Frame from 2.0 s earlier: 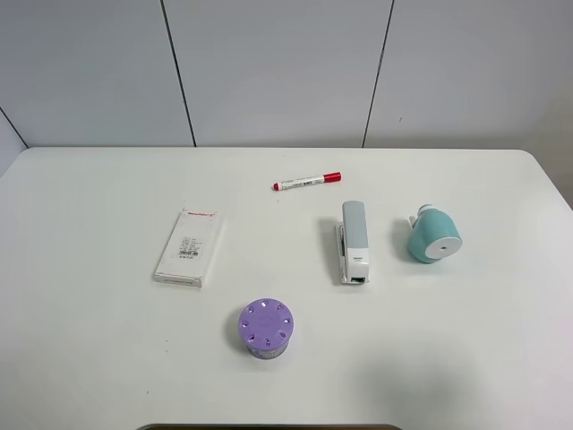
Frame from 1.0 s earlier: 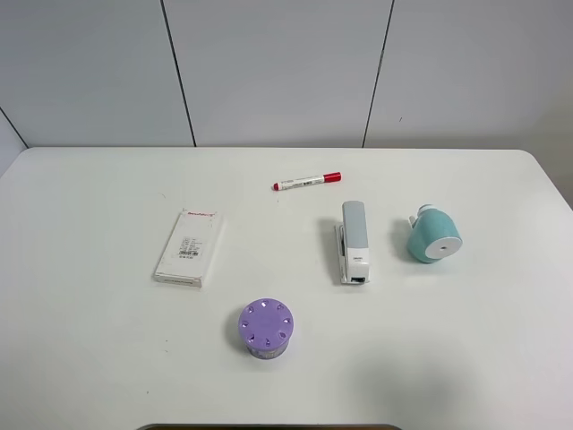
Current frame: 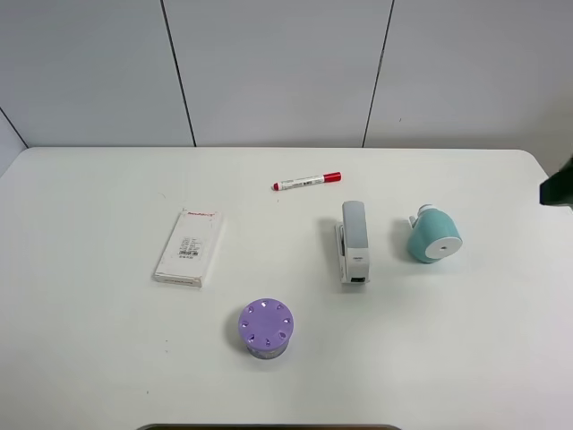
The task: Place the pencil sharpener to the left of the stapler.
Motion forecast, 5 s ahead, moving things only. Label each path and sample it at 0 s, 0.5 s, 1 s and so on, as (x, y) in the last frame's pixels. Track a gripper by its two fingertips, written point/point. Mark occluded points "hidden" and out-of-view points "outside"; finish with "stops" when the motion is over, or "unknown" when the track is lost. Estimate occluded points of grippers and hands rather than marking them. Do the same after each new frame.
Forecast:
black robot gripper: (541, 202)/(571, 201) (499, 206)/(544, 204) (456, 209)/(515, 207) (433, 212)/(494, 209) (421, 216)/(479, 213) (412, 226)/(468, 224) (407, 237)/(460, 235) (403, 246)/(460, 240) (404, 252)/(458, 244) (409, 252)/(455, 244) (409, 252)/(455, 244)

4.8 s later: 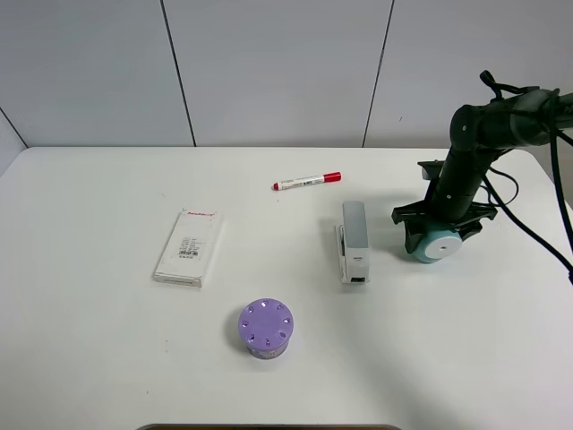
teal pencil sharpener: (434, 235) (434, 235) (436, 209) (438, 163) (424, 116) (341, 139) (287, 193) (284, 215) (283, 234) (285, 243) (285, 245)
black robot gripper: (409, 252)/(455, 244) (409, 252)/(455, 244) (409, 226)/(457, 218) (407, 179)/(462, 171) (389, 131)/(450, 121) (310, 159)/(365, 141) (260, 216)/(306, 196) (259, 239)/(303, 217) (260, 257)/(302, 234) (263, 266)/(303, 242) (263, 268)/(303, 244)

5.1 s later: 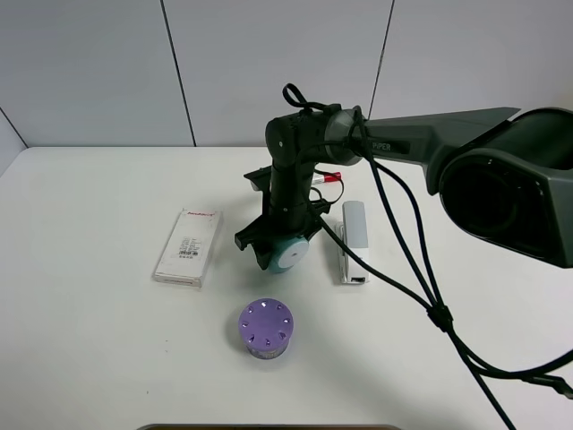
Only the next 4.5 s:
black robot gripper: (263, 269)/(303, 245) (261, 269)/(303, 244) (259, 266)/(303, 241) (263, 230)/(311, 209) (274, 184)/(328, 164) (285, 138)/(345, 119) (333, 64)/(404, 44) (465, 142)/(542, 135) outside outside

